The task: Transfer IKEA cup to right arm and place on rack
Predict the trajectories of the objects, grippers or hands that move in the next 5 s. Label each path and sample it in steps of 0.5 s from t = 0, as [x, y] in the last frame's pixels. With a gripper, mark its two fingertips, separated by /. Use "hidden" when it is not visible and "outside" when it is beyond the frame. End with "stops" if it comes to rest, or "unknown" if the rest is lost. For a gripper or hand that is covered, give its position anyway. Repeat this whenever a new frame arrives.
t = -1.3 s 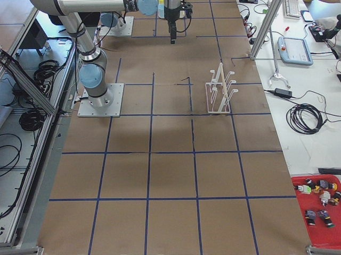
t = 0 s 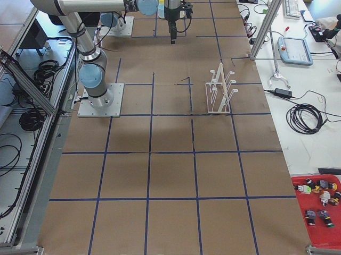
robot's left gripper: outside outside outside outside outside [181, 3]/[181, 9] [181, 7]/[181, 13] [181, 9]/[181, 13] [180, 10]/[180, 10] outside outside

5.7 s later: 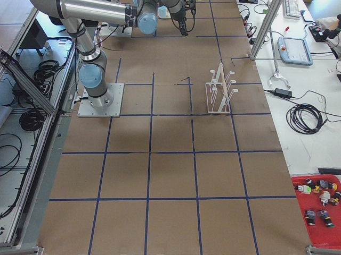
white cup: hidden [198, 1] [194, 3] [191, 6] [190, 8] [189, 11] [188, 14] stops
robot's left gripper: outside outside outside [185, 6]/[185, 6] [186, 9]/[185, 9] [185, 11]/[184, 11] stops
robot's right gripper: [186, 21]/[187, 35] [188, 9]/[187, 25] [188, 4]/[184, 20] [184, 5]/[178, 19] [184, 8]/[177, 21] [186, 13]/[178, 25] [191, 12]/[184, 25] [195, 11]/[188, 24] stops

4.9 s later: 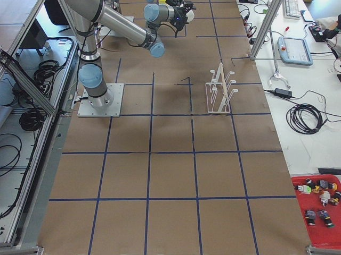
white cup: [189, 15] [189, 15] [189, 15] [191, 16] [198, 20] [206, 23] [215, 32] [225, 42] [233, 51] [239, 60] [238, 66]
robot's left gripper: [182, 12]/[182, 12] [182, 12]/[182, 12] [184, 12]/[181, 12] [187, 10]/[178, 9] [192, 3]/[183, 3] [199, 1]/[195, 2] [200, 1]/[200, 5] outside outside outside outside
robot's right gripper: [196, 9]/[189, 22] [195, 10]/[190, 20] [195, 10]/[190, 20] [195, 11]/[190, 20] [200, 11]/[195, 21] [212, 18]/[209, 29] [221, 29]/[220, 40] [230, 36]/[231, 46] [238, 45]/[241, 53] [246, 54]/[249, 62] [244, 59]/[247, 67]

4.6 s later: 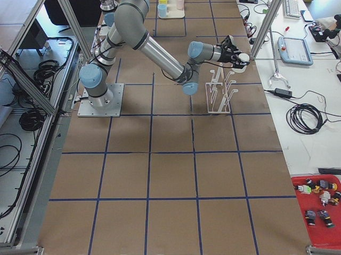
white cup: [241, 62] [237, 67] [233, 73] [230, 77] stops
robot's left gripper: outside outside outside outside/[164, 4] [164, 4]/[164, 10] [164, 8]/[164, 13] [162, 8]/[162, 12] [164, 8]/[164, 9] outside outside outside
robot's right gripper: [246, 56]/[250, 64] [243, 60]/[246, 68] [240, 61]/[243, 69] [238, 59]/[242, 70] [240, 54]/[244, 65] [237, 35]/[242, 47] [225, 20]/[227, 35] [211, 14]/[210, 31] [203, 7]/[200, 23] [200, 7]/[196, 22] [201, 9]/[196, 24]

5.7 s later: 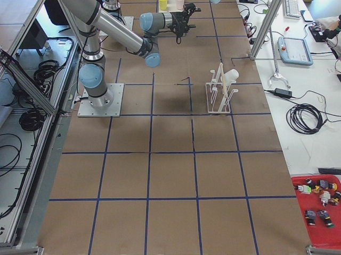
light blue cup: [215, 0] [209, 4] [203, 8] [201, 10] [201, 11] stops
robot's left gripper: outside [202, 6]/[202, 6] [196, 9]/[196, 9] [195, 10]/[194, 10] [194, 10]/[194, 10] [194, 10]/[194, 10] [194, 10]/[194, 10] [194, 10]/[194, 10] [194, 10]/[194, 10] [196, 9]/[193, 8] [200, 5]/[192, 5]
robot's right gripper: [201, 11]/[196, 26] [201, 15]/[195, 28] [201, 13]/[193, 26] [203, 11]/[195, 23] [206, 8]/[199, 20] [208, 7]/[200, 19] [208, 6]/[201, 18] [208, 7]/[201, 17] stops

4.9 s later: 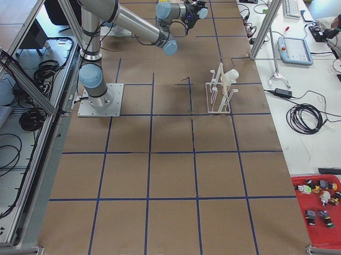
light blue cup: [202, 13] [204, 17] [213, 23] [222, 35] [230, 46] [236, 57] [241, 69] [244, 77] [241, 81] [238, 86] [235, 92]
robot's left gripper: [199, 6]/[191, 6] [203, 0]/[196, 1] outside/[203, 0] outside/[203, 1] outside outside stops
robot's right gripper: [208, 9]/[202, 18] [210, 12]/[205, 22] [219, 18]/[215, 29] [227, 28]/[225, 40] [238, 43]/[238, 54] [248, 55]/[250, 65] [249, 64]/[253, 74] [248, 74]/[252, 83] [247, 76]/[250, 86] [243, 79]/[246, 88] [241, 77]/[245, 90]

